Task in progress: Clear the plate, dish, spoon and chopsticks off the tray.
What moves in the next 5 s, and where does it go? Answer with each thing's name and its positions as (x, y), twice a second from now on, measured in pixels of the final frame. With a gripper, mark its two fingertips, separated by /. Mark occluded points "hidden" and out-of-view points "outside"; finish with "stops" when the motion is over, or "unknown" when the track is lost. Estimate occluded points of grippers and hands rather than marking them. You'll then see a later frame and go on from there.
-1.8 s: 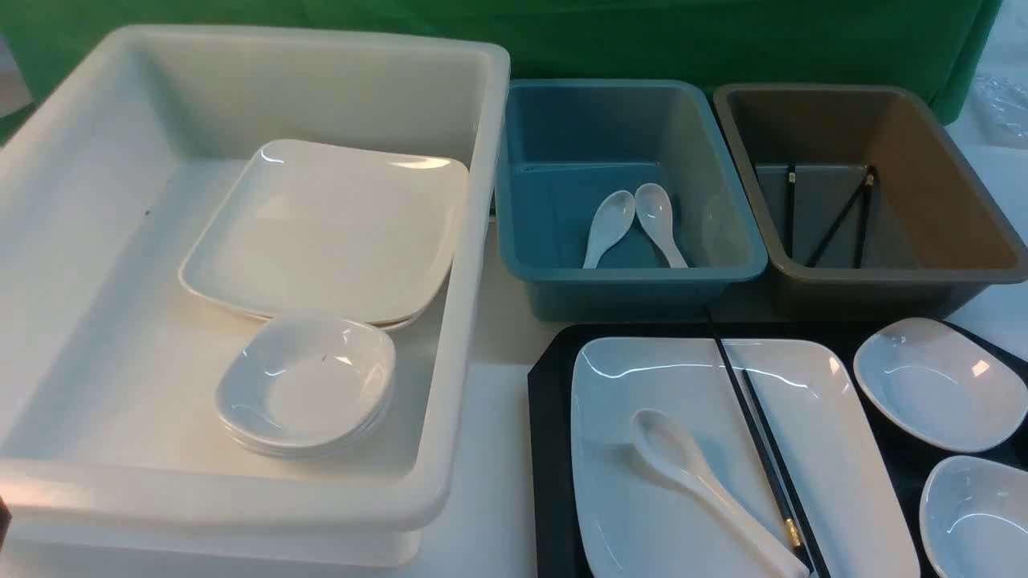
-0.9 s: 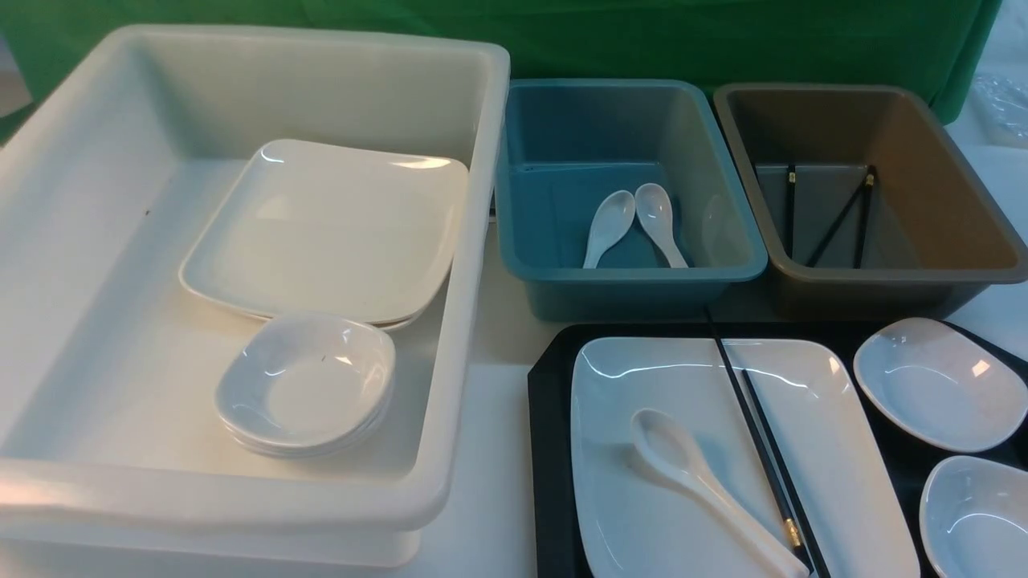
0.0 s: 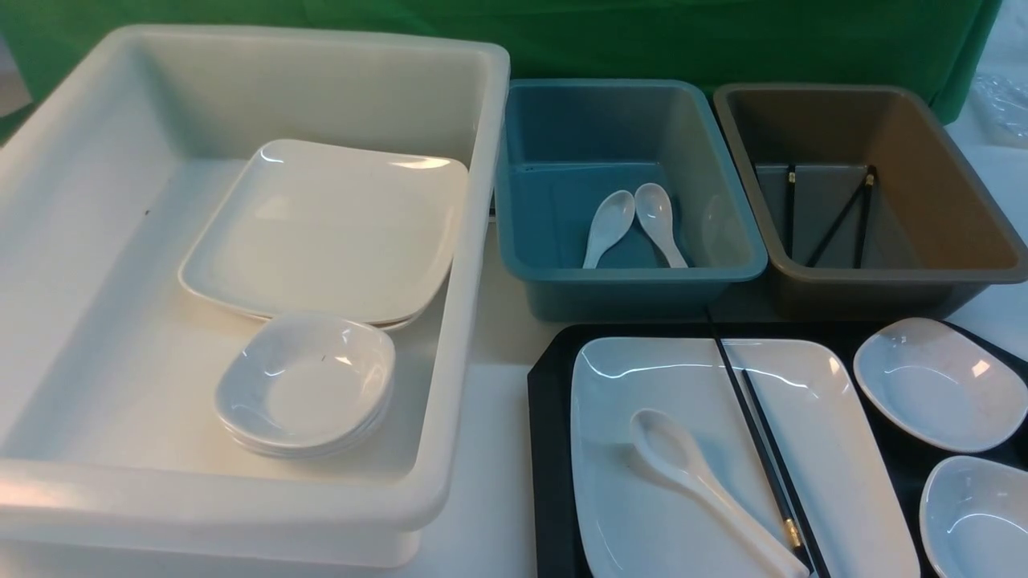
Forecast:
black chopstick: (758, 440) (758, 440) (758, 440) (758, 440) (762, 436) (773, 426) (783, 416) (761, 403) (793, 257) (839, 101) (857, 87)
black chopstick: (787, 478) (787, 478) (787, 478) (787, 478) (793, 476) (810, 472) (826, 467) (819, 462) (847, 325) (861, 166) (863, 151)
robot's left gripper: outside outside (204, 298)/(204, 298) (485, 440)/(485, 440) (513, 449)/(513, 449) (531, 416)/(531, 416) (595, 289)/(595, 289) (591, 301)/(591, 301) (615, 248)/(616, 249) (684, 218)/(685, 218) (695, 186)/(695, 186)
robot's right gripper: outside outside outside (811, 430)/(872, 423) (747, 464)/(803, 451) (771, 455)/(779, 453) (790, 436)/(798, 434) (761, 417)/(770, 415) (779, 266)/(787, 266) (827, 98)/(834, 101) (836, 102)/(842, 105)

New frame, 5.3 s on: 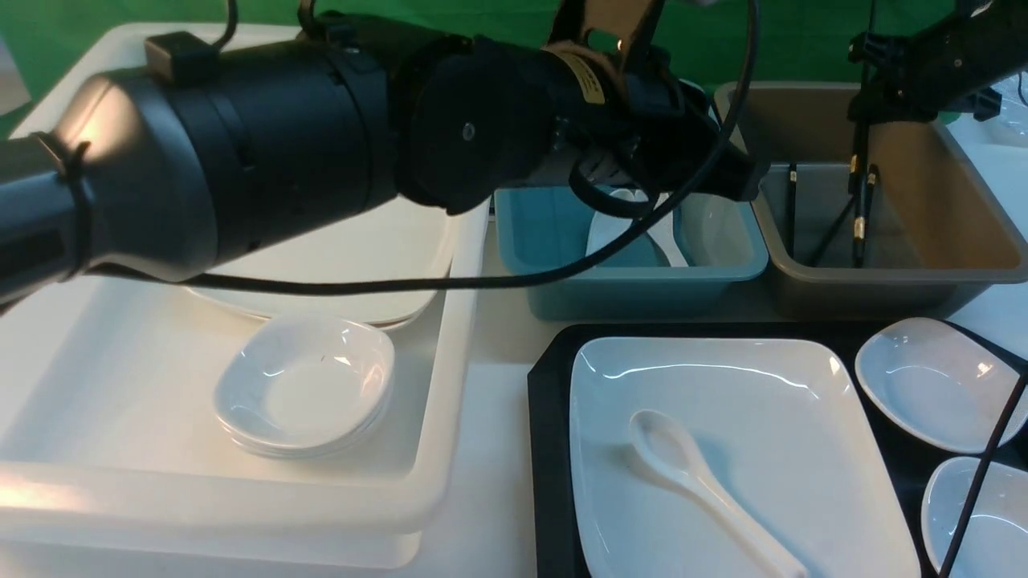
black chopstick: (864, 100) (821, 214) stops
black chopstick: (864, 164) (785, 230) stops
white soup spoon: (707, 487) (707, 487) (707, 487) (707, 487) (707, 487) (708, 473) (712, 432) (691, 116) (586, 196) (583, 222) (583, 222)
robot's left gripper: (708, 134)/(708, 134) (696, 173)/(696, 174) (631, 282)/(632, 282) (622, 400)/(622, 400) (657, 462)/(657, 463) (630, 464)/(630, 464) (601, 458)/(601, 459) (588, 156)/(588, 156) (581, 125)/(581, 125) (552, 196)/(552, 196) (606, 385)/(606, 385)
robot's right gripper: (853, 110)/(860, 113) (831, 151)/(857, 161) (831, 163)/(834, 163) (874, 415)/(882, 412) (845, 453)/(865, 435) (731, 530)/(777, 484) (742, 529)/(755, 517) (701, 138)/(718, 132) (616, 174)/(664, 164) (876, 191)/(879, 190) outside/(1015, 575)

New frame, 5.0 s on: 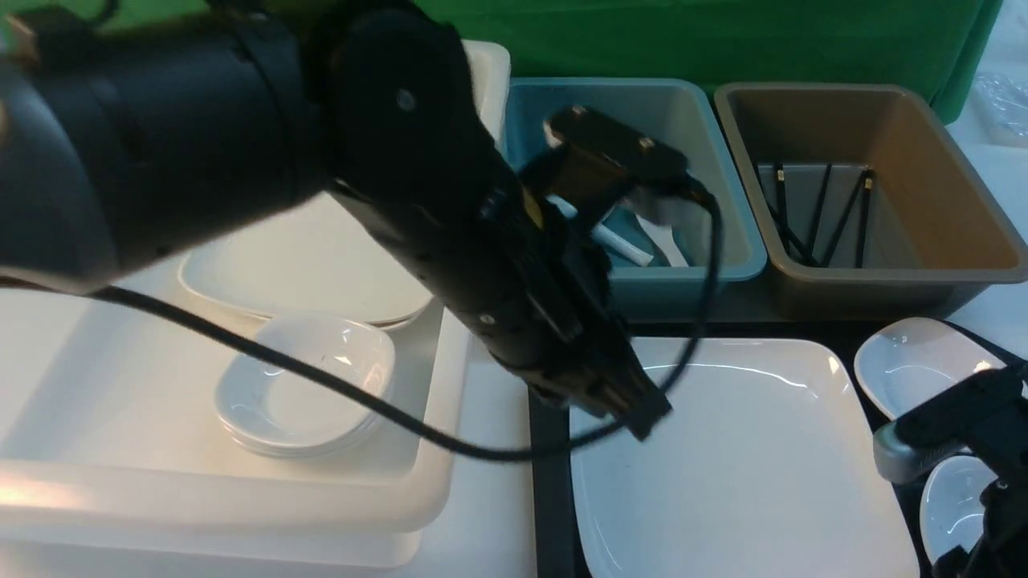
small white dish: (996, 531) (996, 531) (1001, 530) (1017, 469) (909, 313) (563, 186) (306, 265) (304, 359) (303, 377) stops
robot's left gripper: (606, 385)/(606, 385) (759, 458)/(759, 458) (768, 452)/(769, 452) (761, 448)/(761, 448) (731, 231)/(731, 231) (65, 13)/(66, 13) (28, 255)/(28, 255) (87, 340)/(87, 340) (175, 329)/(175, 329) (444, 368)/(444, 368) (588, 407)/(589, 407)
robot's right gripper: outside/(1015, 575) outside outside (1008, 537)/(1017, 532) (992, 338)/(1001, 334) (452, 155)/(461, 150) (281, 307)/(287, 301) (269, 363)/(304, 331) (447, 178)/(457, 168) (974, 304)/(988, 300) (917, 443)/(978, 422)

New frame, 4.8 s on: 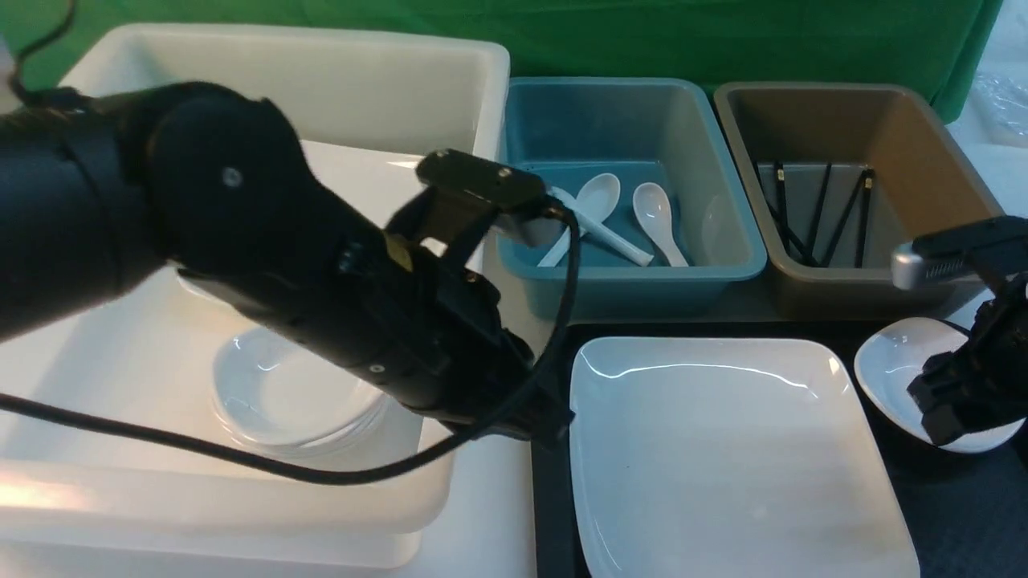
small white dish: (941, 384) (941, 384) (944, 351) (799, 308) (433, 251) (290, 270) (296, 340) (299, 368) stops
white square plate: (736, 470) (736, 470) (747, 464) (753, 461) stops
black tray: (803, 474) (803, 474) (817, 473) (826, 472) stops
robot's left gripper: (532, 413)/(533, 413) (664, 348)/(664, 348) (654, 348)/(654, 348) (609, 191)/(609, 191) (198, 67)/(199, 67) (50, 207)/(51, 207) (49, 208)/(50, 208) (193, 286)/(193, 286) (448, 354)/(448, 354) (554, 363)/(554, 363) (552, 369)/(552, 369)
robot's right gripper: (937, 427)/(996, 411) (899, 443)/(949, 426) (944, 415)/(955, 411) (890, 178)/(898, 176) (403, 133)/(411, 128) (287, 296)/(292, 288) (244, 358)/(299, 278) (621, 124)/(624, 120) (993, 281)/(997, 279) (923, 557)/(977, 567) (890, 553)/(960, 571)

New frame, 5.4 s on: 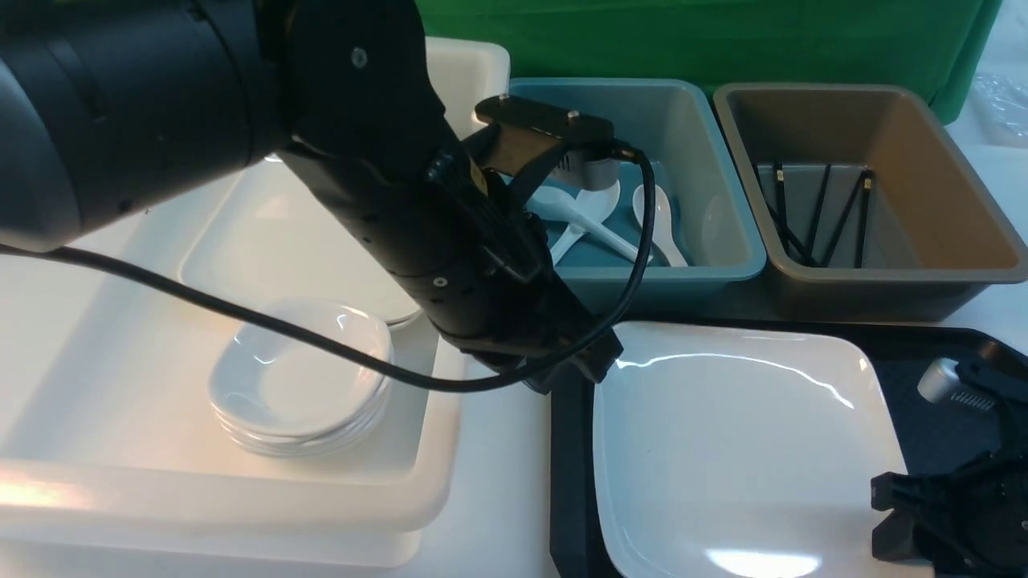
white square plate: (757, 458) (752, 472) (766, 459) (789, 433) (796, 319) (736, 125) (405, 19) (305, 59) (298, 104) (296, 130) (307, 153)
black tray: (826, 472) (821, 472) (803, 470) stops
robot's left gripper: (552, 370)/(552, 370) (538, 370)/(539, 370) (536, 359)/(536, 359) (449, 276)/(449, 276) (335, 184)/(336, 184) (192, 117)/(192, 117) outside outside outside stops
robot's right gripper: (888, 550)/(929, 563) (901, 564)/(926, 571) (948, 515)/(957, 518) (963, 456)/(971, 458) (989, 380)/(997, 382) (960, 102)/(966, 106) (578, 7)/(584, 11) (449, 89)/(455, 93) (423, 146)/(428, 150) (423, 157)/(428, 161) (421, 155)/(430, 162)

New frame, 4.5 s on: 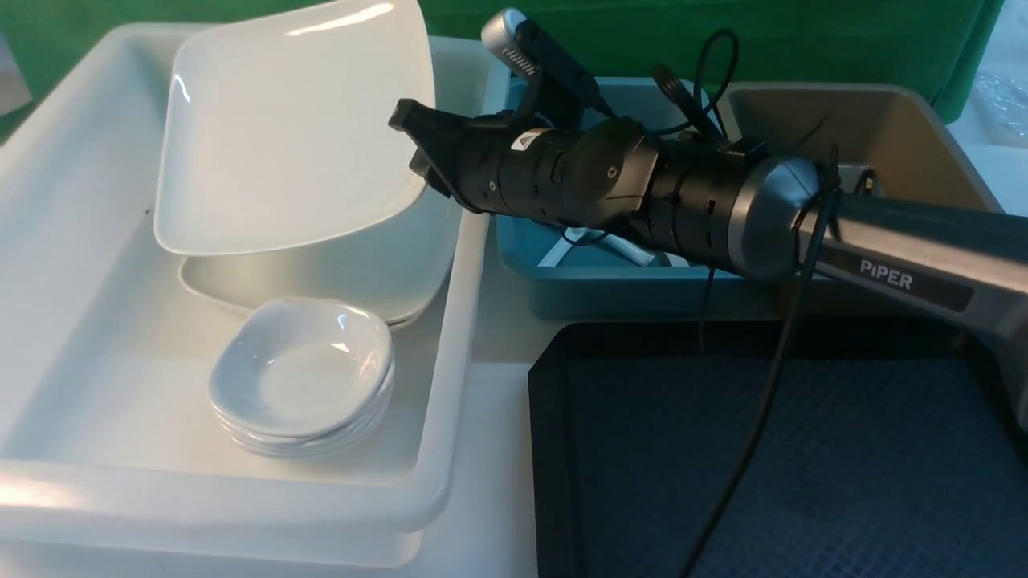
white square plate: (296, 130) (307, 153) (304, 205) (319, 224) stops
robot's left gripper: outside outside outside outside (42, 122)/(43, 122) (184, 131)/(184, 131) (201, 188)/(202, 188) (33, 338)/(33, 338) (51, 332)/(51, 332) outside outside
robot's right gripper: (423, 157)/(428, 161) (421, 155)/(430, 162) (416, 134)/(437, 151) (456, 77)/(468, 80) outside outside outside outside outside outside outside

